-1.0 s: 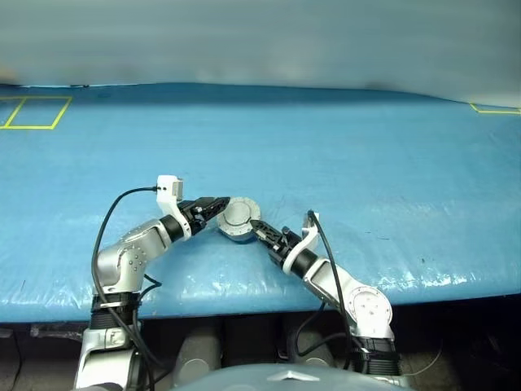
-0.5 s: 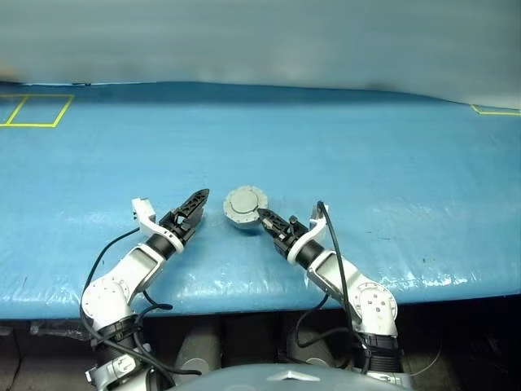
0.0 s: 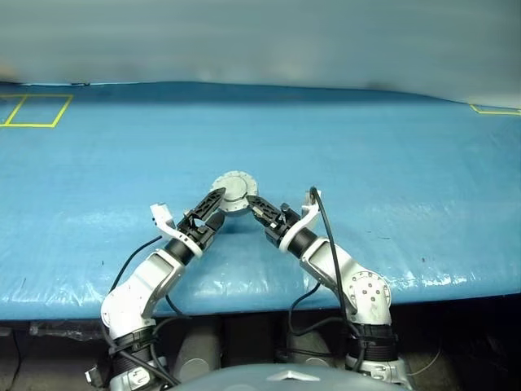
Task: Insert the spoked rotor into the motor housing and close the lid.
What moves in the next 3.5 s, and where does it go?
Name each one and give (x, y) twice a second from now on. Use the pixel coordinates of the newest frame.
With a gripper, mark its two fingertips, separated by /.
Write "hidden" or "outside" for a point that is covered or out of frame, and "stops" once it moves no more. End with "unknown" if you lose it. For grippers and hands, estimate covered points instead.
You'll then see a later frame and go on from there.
round gray motor housing: (234, 193) (225, 196) (225, 188) (223, 167) (219, 147) (212, 154) (201, 160) (207, 158)
left gripper: (225, 188)/(224, 213) (223, 185)/(220, 207) (223, 178)/(220, 199) (224, 159)/(222, 175) (221, 137)/(219, 151) (215, 144)/(213, 158) (198, 165)/(192, 177) (205, 197)/(179, 191)
right gripper: (246, 196)/(250, 210) (237, 199)/(242, 213) (235, 200)/(245, 208) (240, 218)/(270, 204) (246, 219)/(276, 206) (244, 221)/(275, 208) (242, 224)/(272, 211) (266, 216)/(297, 206)

